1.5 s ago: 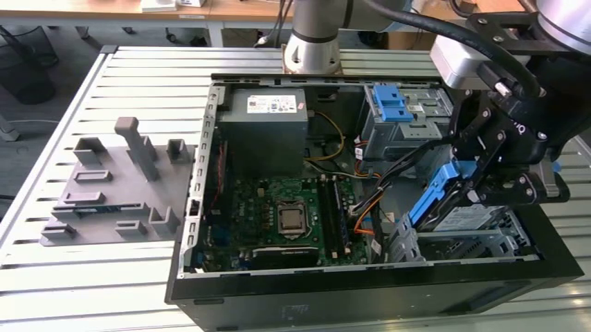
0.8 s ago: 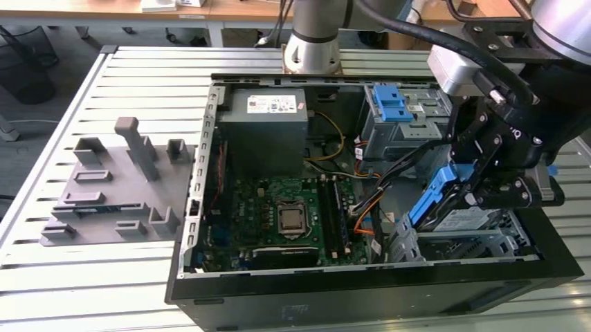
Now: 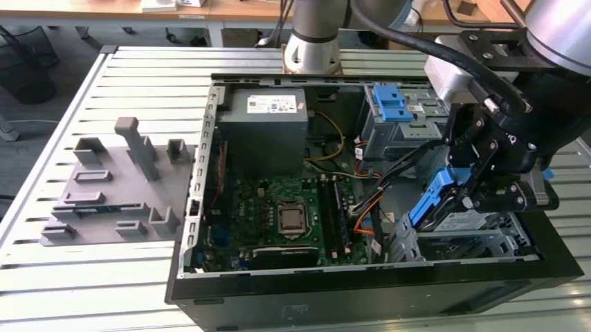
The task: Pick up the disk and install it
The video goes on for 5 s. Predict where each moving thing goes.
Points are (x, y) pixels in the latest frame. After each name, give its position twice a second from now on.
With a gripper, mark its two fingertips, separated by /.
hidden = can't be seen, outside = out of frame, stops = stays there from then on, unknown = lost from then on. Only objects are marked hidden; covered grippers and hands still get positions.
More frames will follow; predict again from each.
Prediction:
hard disk in blue caddy: (467, 206) (467, 206) (466, 207) (465, 208) (464, 208) (464, 210) (463, 211) (461, 212) (459, 214) stops

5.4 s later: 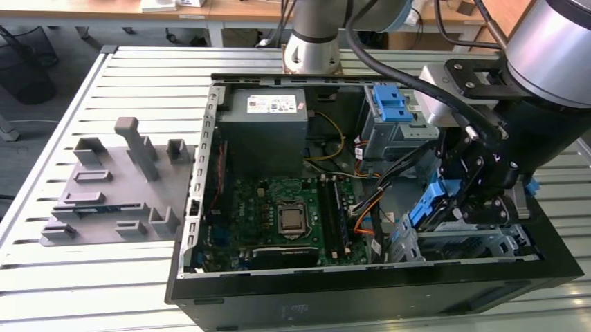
hard disk in blue caddy: (456, 218) (444, 231) (435, 242) stops
gripper: (439, 195)/(447, 216) (437, 197)/(445, 217) (436, 196)/(446, 219) (436, 195)/(446, 220) (438, 202)/(443, 213) (440, 207)/(441, 208) (440, 207)/(441, 208) (440, 207)/(441, 208) (441, 207)/(441, 208) (449, 207)/(449, 207) (463, 206)/(463, 207)

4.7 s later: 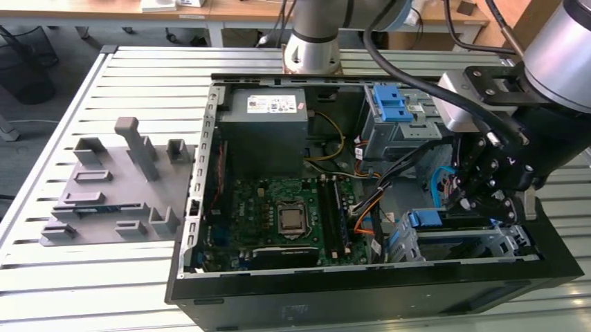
gripper: (454, 207)/(454, 207) (470, 206)/(470, 206) (476, 205)/(477, 205) (478, 199)/(478, 199) (478, 193)/(478, 193) (484, 191)/(484, 191) (490, 189)/(490, 190) (490, 187)/(490, 188) (489, 183)/(489, 184) (488, 178)/(488, 179) (488, 174)/(488, 174)

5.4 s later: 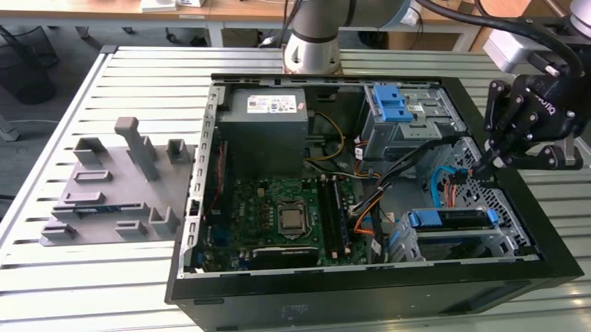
gripper: (485, 170)/(485, 170) (482, 165)/(482, 166) (481, 165)/(481, 165) (479, 164)/(481, 167) (476, 162)/(482, 171) (476, 165)/(482, 174) (474, 164)/(479, 173) (473, 165)/(478, 173) (473, 167)/(479, 176) stops

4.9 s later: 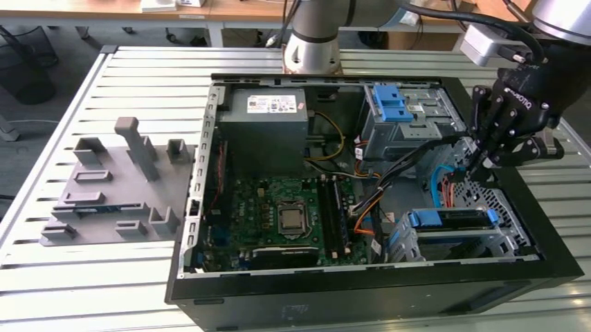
gripper: (474, 171)/(477, 174) (474, 171)/(476, 175) (476, 175)/(478, 178) (476, 178)/(479, 181) (477, 181)/(480, 185) (478, 184)/(481, 188) (479, 186)/(481, 190) (480, 188)/(482, 191) (481, 191)/(483, 194) (478, 193)/(481, 197) (473, 196)/(476, 200)

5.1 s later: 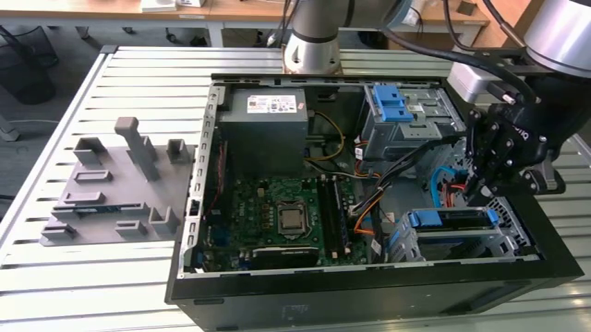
gripper: (473, 196)/(476, 200) (472, 198)/(475, 202) (469, 200)/(472, 204) (469, 200)/(471, 204) (468, 201)/(470, 205) (466, 203)/(468, 207) stops

